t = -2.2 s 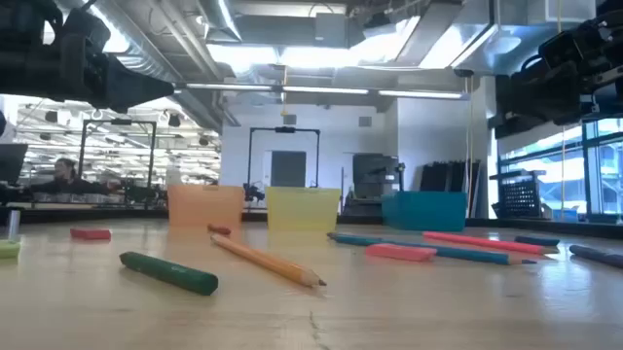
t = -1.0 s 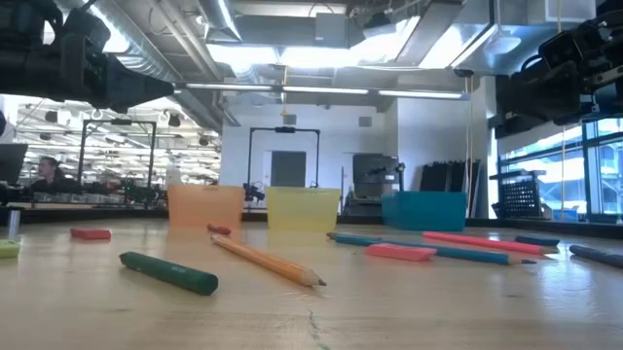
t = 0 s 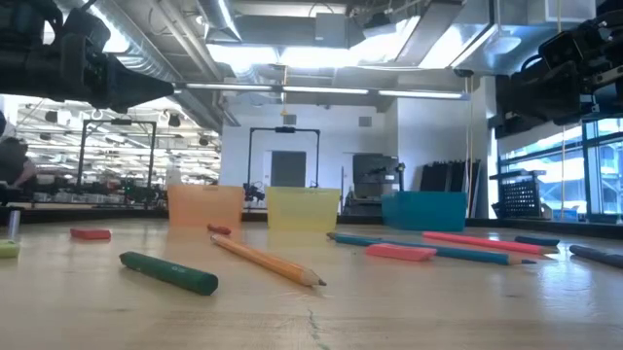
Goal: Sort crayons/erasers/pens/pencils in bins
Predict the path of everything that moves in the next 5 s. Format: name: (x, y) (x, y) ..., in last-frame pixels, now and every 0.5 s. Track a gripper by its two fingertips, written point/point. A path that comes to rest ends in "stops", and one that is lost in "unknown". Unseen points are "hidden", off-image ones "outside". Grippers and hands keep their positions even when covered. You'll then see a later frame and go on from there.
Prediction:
robot's right gripper: (497, 98)/(496, 99) (497, 98)/(496, 99) (481, 110)/(480, 111) (480, 105)/(479, 106) (473, 129)/(473, 129) (474, 145)/(474, 145) (478, 117)/(477, 117) (479, 107)/(478, 107) (485, 100)/(484, 100) (483, 87)/(482, 87) (484, 87)/(483, 87)

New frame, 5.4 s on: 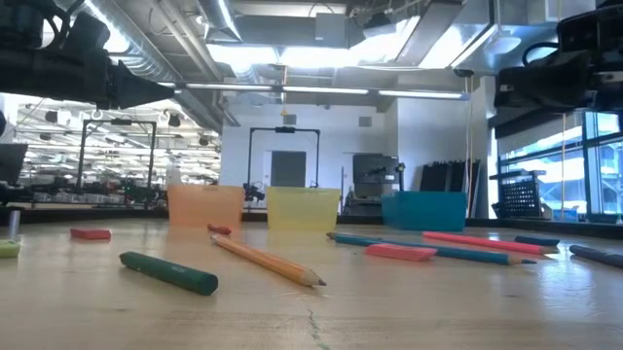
robot's left gripper: (173, 95)/(173, 95) (173, 95)/(173, 95) (173, 95)/(173, 95) (173, 95)/(173, 95) (174, 92)/(173, 91) (173, 93)/(173, 91) (179, 101)/(179, 99) (196, 113)/(197, 109) (216, 127)/(219, 122) (219, 123)/(221, 117) (235, 81)/(234, 71)
robot's right gripper: (508, 75)/(506, 76) (496, 72)/(495, 73) (485, 64)/(484, 65) (472, 64)/(471, 65) (479, 60)/(478, 62) (476, 66)/(469, 76) (430, 98)/(428, 110) (428, 171)/(432, 178) (424, 198)/(432, 202) (454, 242)/(462, 238) (463, 252)/(465, 250)

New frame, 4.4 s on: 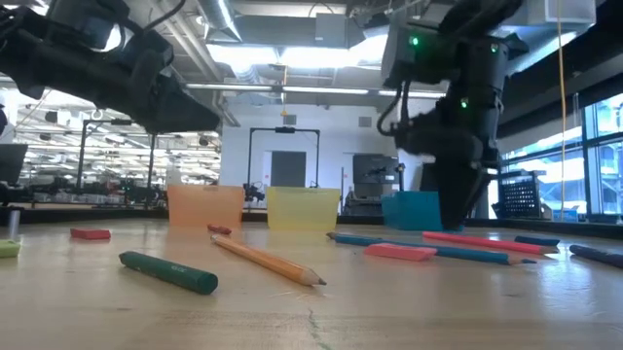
pink pencil: (490, 243) (490, 243) (492, 240) (414, 171) (398, 156) (422, 192) hidden hidden hidden hidden hidden
robot's left gripper: (217, 126)/(220, 121) (233, 84)/(232, 73) (237, 108)/(238, 101) (242, 95)/(245, 88) (242, 93)/(244, 86) (242, 93)/(244, 85) (243, 84)/(245, 74) (244, 82)/(246, 73) (243, 86)/(246, 77) (238, 107)/(241, 101) (239, 105)/(241, 98)
robot's right gripper: (448, 233)/(456, 231) (463, 252)/(466, 249) (458, 251)/(459, 251) (379, 173)/(380, 175) (374, 138)/(376, 139) (414, 191)/(416, 191) (414, 209)/(417, 210) (411, 216)/(417, 217) (405, 212)/(413, 212) (383, 157)/(390, 160) (370, 159)/(379, 167)

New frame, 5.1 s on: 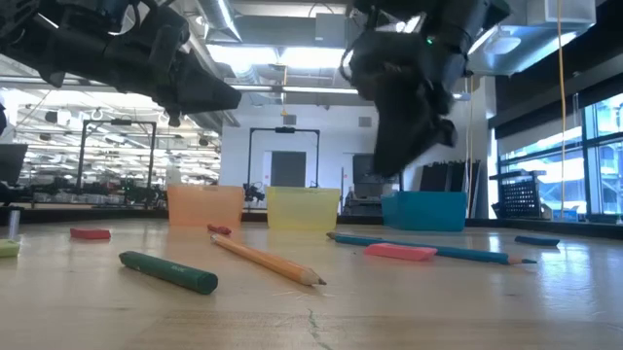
blue pencil: (435, 251) (437, 250) (437, 248) (434, 247) (368, 170) (354, 150) (381, 164) (407, 179) hidden hidden hidden
robot's left gripper: (239, 104)/(241, 98) (239, 104)/(242, 97) (241, 95)/(244, 88) (243, 84)/(245, 76) stops
robot's right gripper: (377, 178)/(386, 185) (405, 248)/(413, 250) (426, 267)/(430, 267) (428, 267)/(429, 267) (349, 167)/(350, 169) (349, 150)/(350, 150) (384, 162)/(386, 162) (411, 177)/(412, 177) (419, 199)/(421, 199) (419, 216)/(421, 216) (409, 200)/(415, 200)

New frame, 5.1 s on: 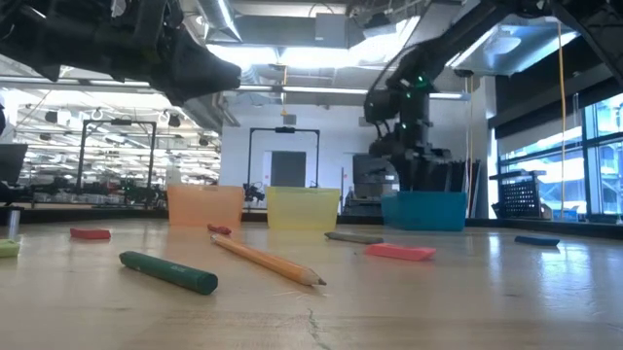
orange pencil: (268, 261) (268, 261) (268, 261) (268, 261) (275, 262) (294, 268) (334, 275) (319, 281) (297, 203) (300, 126) (346, 148)
robot's left gripper: (241, 83)/(241, 73) (235, 66)/(233, 55) (222, 12)/outside outside outside outside outside outside outside outside outside
robot's right gripper: (405, 193)/(413, 193) (359, 152)/(368, 153) (270, 161)/(279, 169) (289, 216)/(256, 198) (248, 227)/(221, 219) (264, 254)/(241, 250) (330, 280)/(319, 279) (330, 276)/(323, 274) (337, 180)/(333, 180) (338, 123)/(337, 124) (369, 121)/(369, 121)

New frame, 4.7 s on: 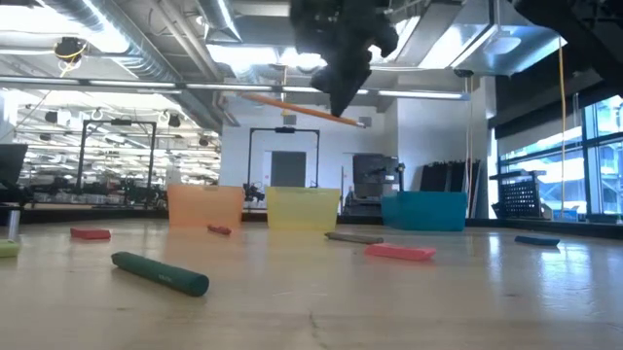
orange pencil: (303, 110) (375, 173) (391, 188) (391, 188) (391, 188) (392, 187) (416, 182) (429, 192) hidden hidden hidden
robot's left gripper: outside outside (235, 13)/(237, 11) (238, 19)/(239, 17) (238, 19)/(238, 18) (238, 19)/(238, 18) (238, 19)/(238, 18) (238, 19)/(238, 18) (237, 19)/(238, 18) (237, 19)/(238, 18) (238, 28)/(240, 25)
robot's right gripper: (338, 116)/(338, 116) (395, 126)/(395, 126) (411, 123)/(411, 123) (398, 143)/(399, 147) (382, 171)/(382, 174) (378, 181)/(378, 182) (391, 163)/(392, 163) (407, 184)/(409, 184) (404, 197)/(408, 198) (403, 192)/(412, 193) (376, 134)/(383, 137)

